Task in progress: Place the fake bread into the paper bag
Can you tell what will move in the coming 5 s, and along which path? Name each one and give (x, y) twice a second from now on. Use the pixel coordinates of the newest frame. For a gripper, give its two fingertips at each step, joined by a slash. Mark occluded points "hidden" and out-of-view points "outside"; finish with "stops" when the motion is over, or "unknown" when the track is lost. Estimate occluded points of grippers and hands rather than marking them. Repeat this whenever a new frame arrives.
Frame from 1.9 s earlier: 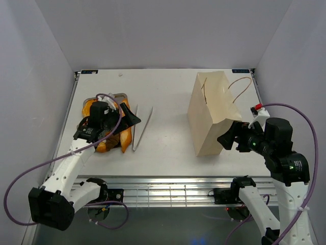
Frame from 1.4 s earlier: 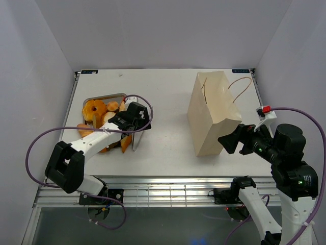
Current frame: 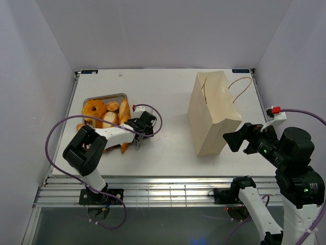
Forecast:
metal tongs: (142, 128) (144, 127) (143, 127) (143, 127) (146, 122) (152, 113) (143, 107) (130, 111) (121, 114) (118, 118) (117, 123)
paper bag: (212, 113) (212, 113) (212, 113) (212, 113) (212, 113) (212, 113) (212, 113) (209, 109) (197, 103) (182, 106) (181, 106)
robot's left gripper: (136, 134)/(148, 133) (138, 132)/(150, 131) (136, 128)/(148, 126) (138, 129)/(145, 128) (144, 126)/(151, 125) (148, 117)/(155, 115) (140, 111)/(145, 108) (126, 114)/(131, 111) (117, 119)/(124, 116) (116, 120)/(122, 117) (115, 124)/(122, 121)
robot's right gripper: (224, 133)/(240, 132) (227, 128)/(243, 127) (227, 127)/(243, 127) (229, 119)/(246, 120) (233, 112)/(251, 114) (241, 105)/(262, 109) (228, 106)/(244, 107) (223, 99)/(223, 99) (207, 92)/(207, 92) (197, 94)/(197, 94) (192, 97)/(192, 97)

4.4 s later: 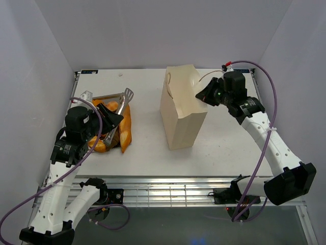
metal tongs: (119, 116) (116, 122) (118, 124) (117, 118) (117, 117) (120, 118) (120, 116) (118, 98) (122, 69) (140, 60) (170, 68)
long baguette: (125, 125) (125, 125) (125, 125) (125, 125) (125, 125) (125, 125) (125, 122) (127, 100) (138, 64) (160, 53) (188, 62)
robot's left gripper: (116, 120)/(122, 116) (115, 124)/(122, 120) (111, 130)/(121, 125) (111, 121)/(122, 117) (113, 117)/(124, 116) (116, 120)/(126, 119) (117, 119)/(124, 118) (115, 103)/(122, 102) (113, 72)/(118, 70) (135, 66)/(138, 64) (165, 74)/(170, 74)

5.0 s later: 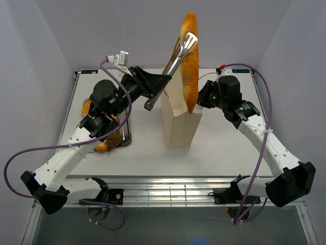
metal tongs: (172, 68) (171, 69) (169, 77) (165, 84) (160, 80) (132, 83) (123, 113) (114, 128) (111, 128) (109, 128) (105, 128)
long baguette: (190, 62) (187, 61) (182, 70) (179, 85) (180, 99) (180, 102) stops
robot's left gripper: (166, 75)/(170, 75) (167, 72)/(172, 72) (165, 80)/(171, 81) (159, 90)/(168, 90) (156, 87)/(163, 88) (128, 85)/(135, 85) (116, 116)/(126, 113) (107, 125)/(118, 123) (98, 128)/(110, 126) (98, 128)/(109, 126) (98, 130)/(107, 128)

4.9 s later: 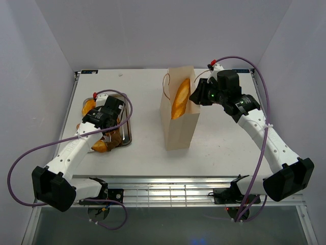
metal tongs: (105, 128) (104, 129) (105, 115) (120, 88) (134, 80) (146, 86) (151, 88) (140, 81) (106, 92) (103, 124) (110, 120)
bread slice: hidden hidden hidden (139, 64) (164, 50) (177, 63) (179, 111) hidden hidden hidden hidden
robot's left gripper: (97, 129)/(108, 127) (100, 130)/(105, 129) (106, 111)/(111, 110) (119, 90)/(123, 89) (133, 82)/(136, 83) (144, 89)/(147, 89) (145, 92)/(150, 91) (137, 85)/(142, 85) (100, 95)/(108, 92) (102, 125)/(111, 121) (106, 124)/(116, 121)
robot's right gripper: (190, 98)/(194, 97) (190, 97)/(194, 97) (190, 98)/(194, 98) (190, 94)/(194, 94) (191, 90)/(195, 90) (192, 89)/(194, 89) (192, 89)/(194, 89) (193, 89)/(195, 89) (192, 89)/(195, 89) (192, 92)/(194, 92) (191, 93)/(194, 93)

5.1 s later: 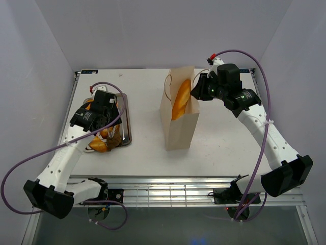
metal tongs: (111, 120) (117, 106) (119, 105) (119, 110) (120, 111) (119, 110) (118, 107) (119, 109) (121, 111) (122, 116) (122, 117)
robot's left gripper: (107, 123)/(117, 120) (111, 107)/(121, 106) (112, 105)/(121, 104) (111, 110)/(120, 110) (112, 112)/(121, 112) (111, 110)/(120, 110) (108, 108)/(119, 107) (112, 110)/(122, 110) (112, 112)/(121, 112) (111, 115)/(121, 116) (113, 116)/(120, 117)

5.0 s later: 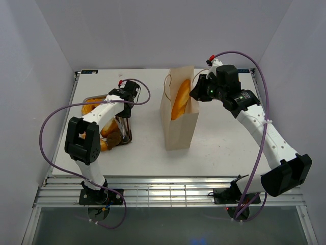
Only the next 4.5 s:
metal tongs: (122, 117) (123, 116) (120, 107) (125, 92) (139, 91) (148, 102) (148, 103) (144, 99) (121, 110) (101, 120)
small round bun: hidden hidden hidden (149, 48) (162, 58) (176, 74) (178, 82) hidden hidden hidden
robot's left gripper: (112, 116)/(121, 117) (115, 114)/(118, 114) (113, 109)/(116, 109) (123, 88)/(125, 87) (142, 94)/(143, 94) (146, 107)/(147, 107) (147, 112)/(150, 111) (141, 100)/(143, 100) (112, 94)/(119, 92) (100, 120)/(108, 118)

